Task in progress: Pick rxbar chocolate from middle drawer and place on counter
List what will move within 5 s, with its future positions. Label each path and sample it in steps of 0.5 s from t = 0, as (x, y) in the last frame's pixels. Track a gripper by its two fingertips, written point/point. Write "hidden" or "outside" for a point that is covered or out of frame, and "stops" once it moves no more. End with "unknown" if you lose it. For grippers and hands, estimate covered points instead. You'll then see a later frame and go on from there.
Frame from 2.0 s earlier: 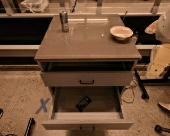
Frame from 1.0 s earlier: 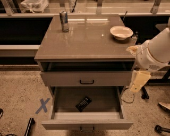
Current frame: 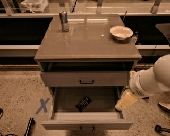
robot gripper with yellow fingers: (117, 108)/(131, 72) (108, 112)/(123, 80) (99, 115)/(115, 88) (92, 118)/(109, 93) (88, 119)/(105, 93) (85, 120)/(101, 94) (84, 120)/(100, 94) (84, 119)/(100, 95) (83, 116)/(98, 94) (82, 113)/(97, 93) (79, 113)/(94, 94)

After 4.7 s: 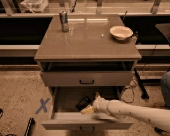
robot gripper with yellow fingers: (82, 112)/(97, 93) (78, 113)/(93, 94) (75, 114)/(89, 96) (75, 113)/(89, 97) (77, 111)/(89, 98) (79, 108)/(88, 98) (79, 107)/(88, 98) stops

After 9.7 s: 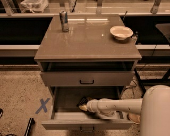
black chocolate rxbar: (84, 103) (84, 103) (84, 102) (85, 102) (85, 102) (85, 102) (86, 99) (85, 97) (84, 98) (84, 99) (86, 99)
robot gripper with yellow fingers: (79, 107)/(87, 98) (79, 106)/(87, 98) (79, 105)/(87, 97) (79, 105)/(87, 97) (79, 104)/(87, 97) (79, 105)/(86, 97) (80, 102)/(86, 94) (80, 101)/(85, 91) (80, 103)/(83, 92) (80, 103)/(83, 93) (83, 104)/(85, 93)

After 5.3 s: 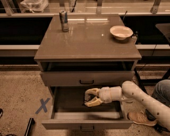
black chocolate rxbar: (88, 99) (89, 95) (90, 91) (91, 81) (90, 74) (89, 65) (91, 53) (91, 46) (90, 45) (90, 45) (88, 48)
robot gripper with yellow fingers: (85, 104)/(86, 92) (87, 101)/(87, 88) (88, 98)/(87, 83) (90, 89)/(88, 74) (88, 82)/(86, 65) (86, 72)/(85, 56) (88, 58)/(88, 44) (87, 50)/(88, 39) (86, 48)/(88, 39) (86, 48)/(88, 39) (86, 51)/(90, 35)

